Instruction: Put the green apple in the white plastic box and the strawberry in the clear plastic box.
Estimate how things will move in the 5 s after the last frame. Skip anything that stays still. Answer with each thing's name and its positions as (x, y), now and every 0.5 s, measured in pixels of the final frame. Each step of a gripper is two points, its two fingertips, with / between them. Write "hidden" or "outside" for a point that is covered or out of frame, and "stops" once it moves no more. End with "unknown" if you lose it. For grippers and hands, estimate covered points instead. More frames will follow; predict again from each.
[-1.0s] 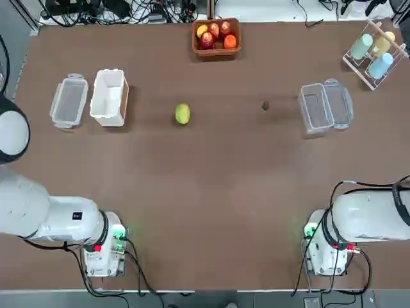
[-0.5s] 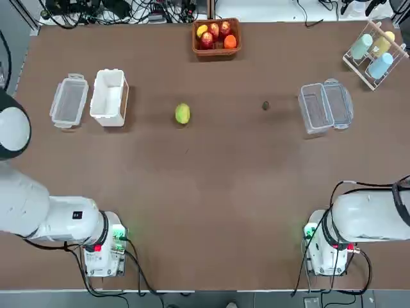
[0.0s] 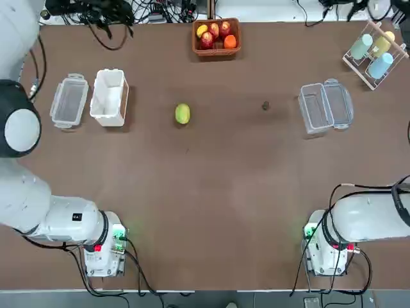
green apple: (183, 114) (183, 114) (183, 114) (183, 114) (183, 114) (173, 98) (148, 89) (112, 85) (99, 90) (100, 92) (104, 95)
small red strawberry: (265, 105) (265, 105) (265, 105) (265, 105) (265, 105) hidden hidden (285, 86) (305, 85) (317, 91) (318, 100)
left gripper: (110, 38)/(132, 36) (137, 67)/(157, 64) (165, 97)/(183, 91) (170, 108)/(188, 103) (176, 118)/(192, 113) (166, 102)/(183, 97) (140, 93)/(157, 88) (104, 89)/(122, 85) (91, 94)/(108, 90) (92, 96)/(109, 91) (85, 78)/(104, 74)
right gripper: (324, 17)/(348, 20) (297, 47)/(319, 50) (271, 77)/(289, 80) (263, 98)/(277, 101) (258, 105)/(271, 108) (260, 106)/(270, 109) (268, 101)/(276, 103) (280, 91)/(287, 92) (302, 87)/(309, 88) (314, 94)/(321, 94) (315, 98)/(323, 98)

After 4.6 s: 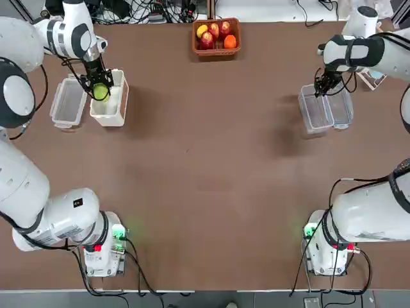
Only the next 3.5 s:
green apple: (101, 92) (105, 95) (109, 99) (112, 101) stops
small red strawberry: (319, 93) (317, 101) (316, 110) (315, 117) (317, 123) stops
left gripper: (92, 96)/(110, 91) (83, 74)/(102, 69) (73, 52)/(95, 47) (67, 38)/(91, 34) outside outside outside outside
right gripper: (316, 96)/(323, 96) (315, 99)/(323, 99) (314, 103)/(322, 103) (316, 98)/(326, 98) (321, 83)/(336, 83) (322, 62)/(340, 61) (319, 43)/(340, 44) (325, 29)/(349, 29)

